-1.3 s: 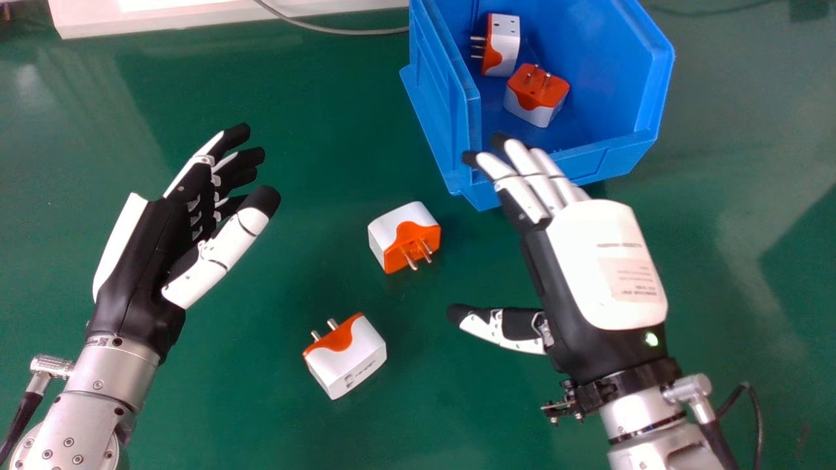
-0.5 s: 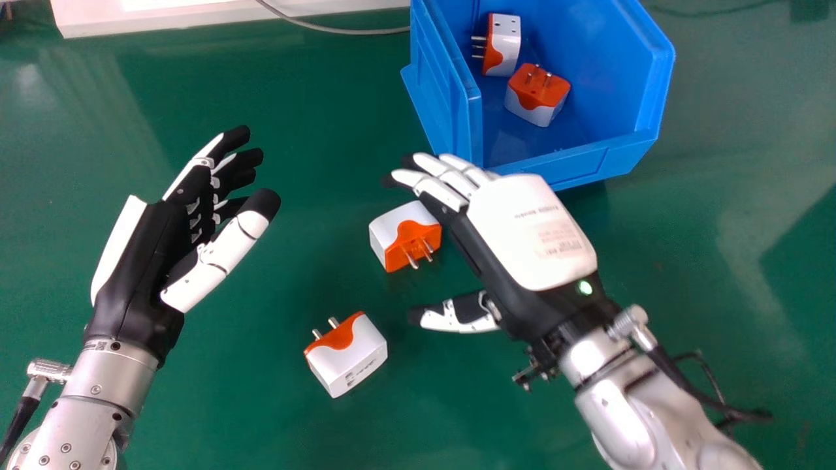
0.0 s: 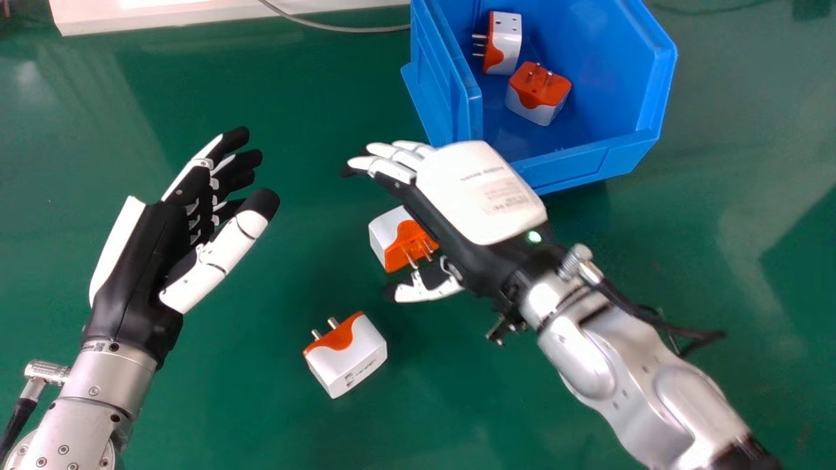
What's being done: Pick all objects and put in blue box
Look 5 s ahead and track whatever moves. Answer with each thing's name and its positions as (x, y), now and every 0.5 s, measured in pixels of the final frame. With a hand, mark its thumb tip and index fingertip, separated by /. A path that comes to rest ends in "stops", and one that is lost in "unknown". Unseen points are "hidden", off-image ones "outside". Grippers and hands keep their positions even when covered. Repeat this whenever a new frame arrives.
left robot hand: (272, 197)/(243, 133) (272, 191)/(243, 129) (272, 184)/(244, 125) (272, 177)/(244, 119) (274, 173)/(244, 114) (277, 173)/(247, 116) (280, 173)/(249, 115) (282, 172)/(251, 114) (286, 171)/(254, 111) stops
right robot hand: (389, 291)/(345, 171) (406, 289)/(355, 188) (422, 287)/(364, 206) (440, 289)/(373, 219) (446, 293)/(376, 216) (433, 268)/(371, 199) (423, 259)/(373, 198) (415, 255)/(378, 202) (416, 257)/(385, 207) (416, 261)/(389, 212) (417, 258)/(390, 211)

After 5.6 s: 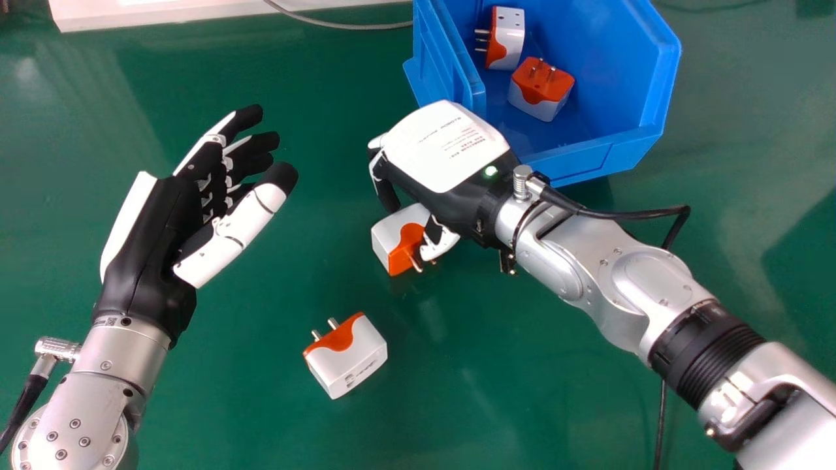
white and orange plug adapter: (406, 239) (406, 239) (406, 239) (406, 239) (406, 239) (406, 239) (406, 239) (406, 239) (429, 247) (435, 246) (429, 242)
left robot hand: (289, 170)/(256, 111) (289, 168)/(256, 110) (289, 165)/(258, 106) (290, 160)/(258, 100) (295, 157)/(263, 94) (298, 158)/(265, 94) (298, 156)/(265, 93) (302, 153)/(269, 91) stops
right robot hand: (423, 257)/(395, 209) (427, 262)/(376, 180) (425, 272)/(351, 132) (433, 280)/(358, 148) (446, 300)/(369, 181) (447, 304)/(368, 190) (445, 301)/(369, 200) (444, 302)/(378, 214) (446, 301)/(399, 226) (447, 299)/(406, 226) (439, 295)/(400, 224)

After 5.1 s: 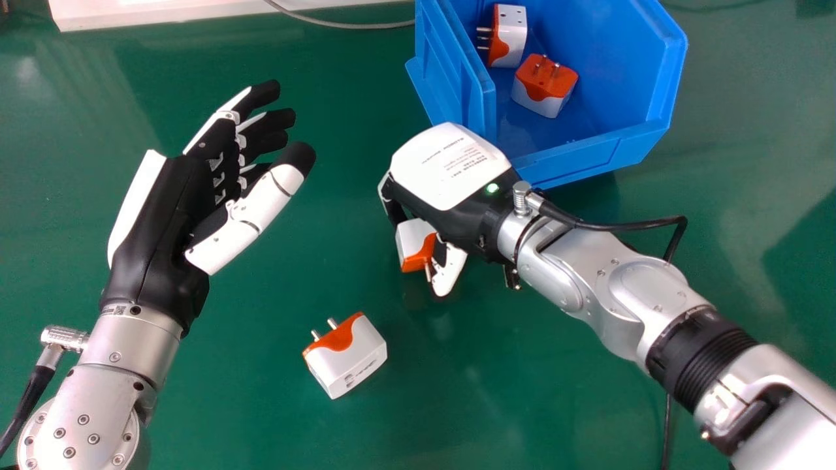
white and orange plug adapter: (427, 242) (415, 249) (456, 237) (511, 220) (565, 203) (572, 152) (566, 93) (560, 34) (551, 19) (541, 16) (533, 68)
right robot hand: (438, 294)/(398, 223) (430, 300)/(386, 229) (463, 291)/(426, 212) (507, 279)/(479, 190) (550, 266)/(532, 168) (558, 214)/(544, 120) (556, 152)/(546, 65) (554, 91)/(548, 11) (547, 77)/(542, 0) (538, 74)/(533, 0) (537, 77)/(516, 0)

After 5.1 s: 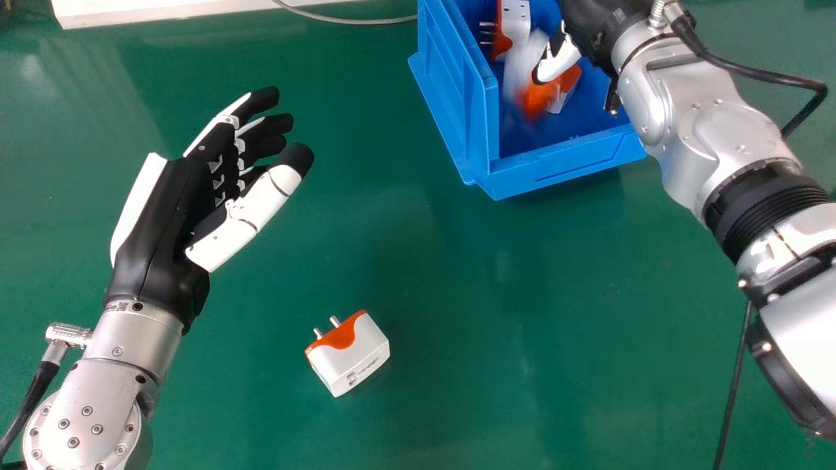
white and orange plug adapter: (532, 78) (504, 120) (494, 127) (492, 127) stops
left robot hand: (306, 151)/(273, 94) (306, 151)/(274, 94) (308, 154)/(276, 98) (307, 153)/(273, 95) (306, 155)/(271, 95) (306, 161)/(270, 99) (303, 166)/(268, 104) (296, 162)/(262, 103) (278, 149)/(253, 101) (267, 138)/(253, 97) (266, 125)/(256, 93)
right robot hand: (537, 77)/(512, 0) (549, 76)/(516, 0) (545, 74)/(533, 0) (568, 122)/(577, 0) (558, 197)/(589, 32) (499, 316)/(554, 112) (452, 404)/(483, 221) (414, 420)/(395, 251) (375, 410)/(322, 261) (374, 414)/(308, 293) (371, 400)/(307, 295)

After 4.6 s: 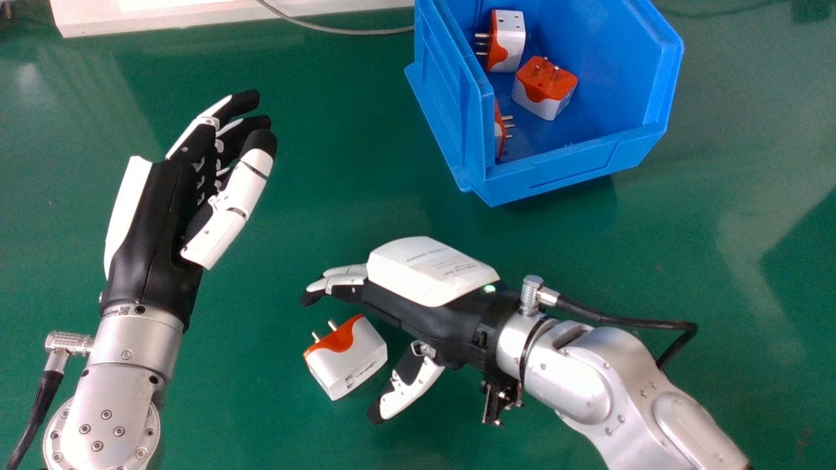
white and orange plug adapter: (345, 355) (345, 355) (345, 355) (345, 355) (345, 355) (345, 355) (345, 355) (346, 356) (351, 358) (354, 350) (363, 321)
left robot hand: (265, 136)/(253, 97) (266, 122)/(257, 92) (268, 112)/(260, 86) (271, 106)/(263, 80) (274, 100)/(266, 74) (278, 100)/(269, 74) (282, 100)/(273, 73) (285, 99)/(276, 73) (286, 96)/(277, 71) stops
right robot hand: (374, 415)/(306, 299) (370, 397)/(308, 294) (367, 389)/(305, 299) (366, 390)/(300, 311) (365, 391)/(296, 320) (368, 392)/(300, 324) (370, 393)/(304, 327) (372, 393)/(311, 331) (370, 388)/(325, 337) (370, 381)/(331, 327) (375, 356)/(342, 294)

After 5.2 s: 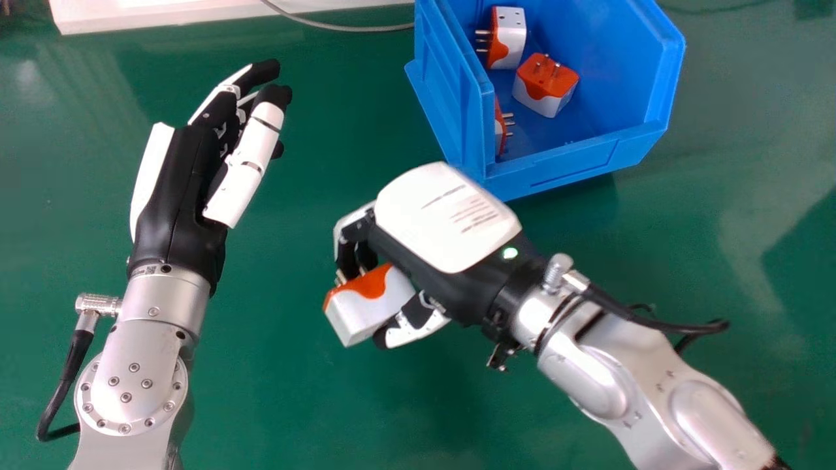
white and orange plug adapter: (368, 303) (418, 248) (448, 288) (478, 328) (496, 352) stops
left robot hand: (282, 91)/(274, 67) (272, 98)/(263, 74) (268, 96)/(258, 71) (264, 94)/(254, 68) (261, 89)/(251, 63) (261, 87)/(251, 61) (260, 97)/(249, 70) stops
right robot hand: (379, 339)/(347, 272) (421, 292)/(398, 209) (485, 262)/(479, 174) (550, 231)/(559, 140) (583, 231)/(600, 140) (568, 256)/(580, 162) (529, 324)/(538, 234) (558, 416)/(538, 311) (507, 413)/(534, 184) (508, 413)/(537, 183) (516, 439)/(505, 220)

